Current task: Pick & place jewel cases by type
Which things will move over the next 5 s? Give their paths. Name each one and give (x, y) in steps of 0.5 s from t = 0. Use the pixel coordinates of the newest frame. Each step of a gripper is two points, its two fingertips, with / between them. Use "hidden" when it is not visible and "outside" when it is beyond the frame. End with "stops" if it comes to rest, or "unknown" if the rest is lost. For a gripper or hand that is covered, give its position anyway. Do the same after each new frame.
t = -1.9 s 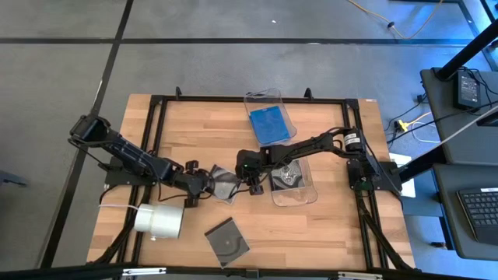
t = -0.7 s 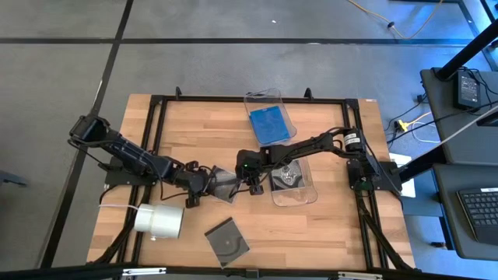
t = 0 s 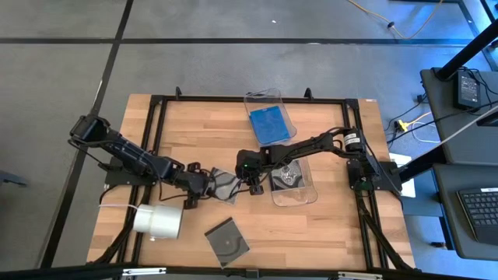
black CD jewel case: (223, 185) (224, 185) (224, 185) (224, 183) (226, 181) (227, 180) (226, 183) (227, 184) (228, 183) (230, 179) (243, 170)
robot's left gripper: (206, 187)/(206, 196) (208, 186)/(207, 195) (208, 183)/(205, 192) (211, 177)/(208, 185) (217, 172)/(217, 180) (218, 170)/(217, 178) (220, 174)/(218, 180) (220, 180)/(218, 183) (219, 182)/(218, 183) (219, 182)/(219, 183) (228, 171)/(227, 172)
robot's right gripper: (242, 183)/(241, 177) (242, 183)/(241, 176) (243, 182)/(242, 175) (243, 180)/(243, 174) (242, 179)/(241, 173) (242, 179)/(241, 173) (242, 179)/(241, 173) (242, 179)/(241, 173) (242, 179)/(241, 173) (243, 156)/(243, 149) (271, 133)/(274, 125)

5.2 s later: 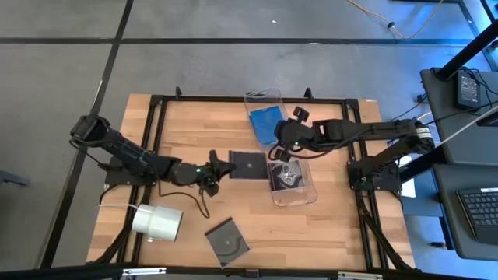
black CD jewel case: (248, 166) (260, 167) (272, 169) (284, 170) (284, 173) (283, 176) (281, 180) (278, 182) (279, 182) stops
robot's left gripper: (235, 166)/(235, 167) (265, 169)/(264, 170) (276, 171)/(276, 172) (277, 170)/(276, 172) (278, 171)/(276, 175) (275, 170)/(274, 176) (273, 175)/(271, 182) (266, 179)/(263, 187) (266, 177)/(264, 185) (252, 182)/(249, 190) (232, 210)/(228, 217)
robot's right gripper: (275, 133)/(278, 126) (284, 123)/(288, 117) (283, 125)/(288, 119) (283, 126)/(287, 120) (283, 126)/(287, 120) (283, 126)/(288, 120) (283, 126)/(288, 120) (283, 126)/(288, 120) (283, 126)/(288, 120) (276, 131)/(280, 124) (254, 154)/(255, 146)

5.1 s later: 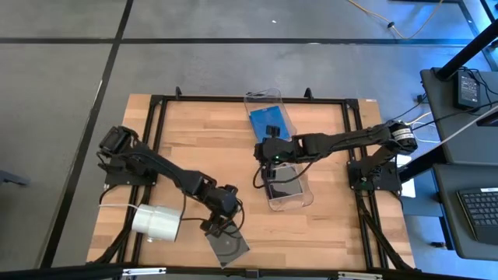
black CD jewel case: (227, 242) (228, 244) (234, 225) (230, 207) (223, 197) stops
robot's left gripper: (232, 215)/(228, 222) (229, 220)/(225, 227) (231, 203)/(228, 210) (226, 185)/(224, 191) (217, 175)/(215, 182) (215, 174)/(213, 182) (209, 180)/(207, 187) (205, 180)/(204, 187) (204, 180)/(203, 187) (206, 182)/(205, 189) (207, 182)/(206, 191)
robot's right gripper: (254, 155)/(255, 147) (257, 155)/(258, 147) (261, 147)/(263, 139) (262, 147)/(264, 139) (252, 151)/(253, 143) (248, 178)/(246, 170) (245, 193)/(243, 186) (235, 188)/(234, 180) (236, 197)/(234, 190) (246, 198)/(245, 191) (246, 198)/(245, 191)

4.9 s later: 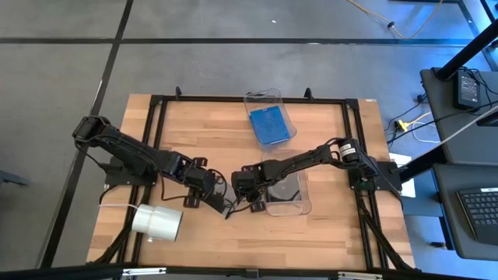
robot's left gripper: (207, 184)/(205, 192) (206, 189)/(203, 202) (203, 192)/(202, 204) (210, 193)/(207, 204) (210, 193)/(207, 203) (209, 194)/(207, 204) (212, 195)/(208, 205) (214, 196)/(210, 204) (215, 193)/(211, 201) (216, 187)/(213, 194) (221, 181)/(219, 188)

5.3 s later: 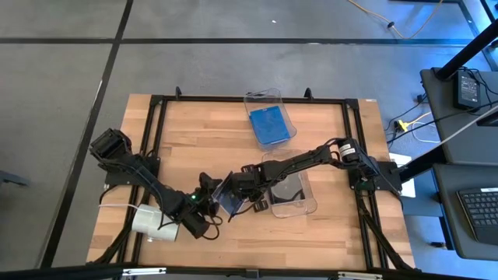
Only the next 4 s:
black CD jewel case: (231, 194) (231, 197) (232, 200) (233, 201) (235, 202) (236, 202) (236, 202) (241, 193) (248, 180)
robot's left gripper: (222, 180)/(221, 187) (225, 182)/(224, 187) (226, 184)/(225, 188) (227, 189)/(225, 192) (227, 190)/(225, 191) (226, 191)/(225, 192) (224, 198)/(224, 198) (223, 191)/(223, 192) (228, 172)/(228, 172)
robot's right gripper: (249, 195)/(247, 189) (249, 195)/(247, 189) (249, 195)/(247, 189) (249, 195)/(247, 189) (249, 196)/(247, 189) (248, 195)/(246, 189) (233, 179)/(232, 172) (254, 142)/(257, 133) (275, 132)/(279, 124)

